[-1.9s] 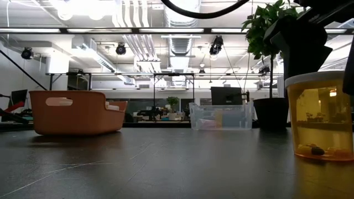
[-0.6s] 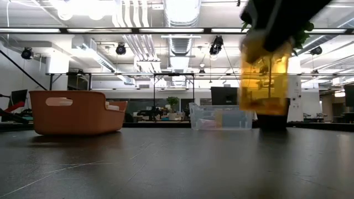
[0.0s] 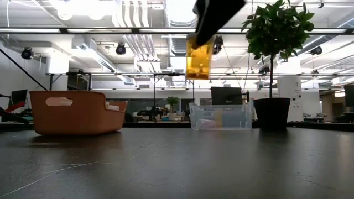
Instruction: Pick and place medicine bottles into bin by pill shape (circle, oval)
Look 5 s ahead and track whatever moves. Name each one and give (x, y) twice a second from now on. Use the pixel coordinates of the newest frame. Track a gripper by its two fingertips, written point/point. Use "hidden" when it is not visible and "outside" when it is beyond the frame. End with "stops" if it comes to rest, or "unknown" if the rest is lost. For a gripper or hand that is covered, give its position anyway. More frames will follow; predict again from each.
amber pill bottle: (199, 56) (192, 65) (166, 56) (139, 48) (114, 56) (96, 77) (95, 84) (97, 94) (98, 100) hidden hidden
right gripper: (199, 45)/(194, 48) (191, 59)/(189, 58) (166, 49)/(166, 50) (142, 39)/(143, 41) (115, 46)/(118, 50) (96, 68)/(100, 70) (94, 76)/(99, 78) (96, 83)/(101, 85) (102, 85)/(107, 86) (115, 81)/(116, 77) (140, 70)/(143, 60)

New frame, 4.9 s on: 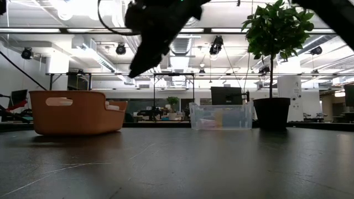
left gripper: outside outside (104, 8)/(95, 12) (95, 23)/(82, 26) (89, 39)/(72, 40) (91, 55)/(75, 52) (92, 62)/(77, 57) (92, 66)/(78, 60) (92, 71)/(79, 63) (91, 78)/(80, 69) (90, 85)/(80, 74)
right gripper: (130, 77)/(130, 69) (180, 44)/(197, 25) (243, 20)/(258, 18) (260, 31)/(271, 29) (274, 41)/(282, 40) (275, 45)/(284, 44) stops

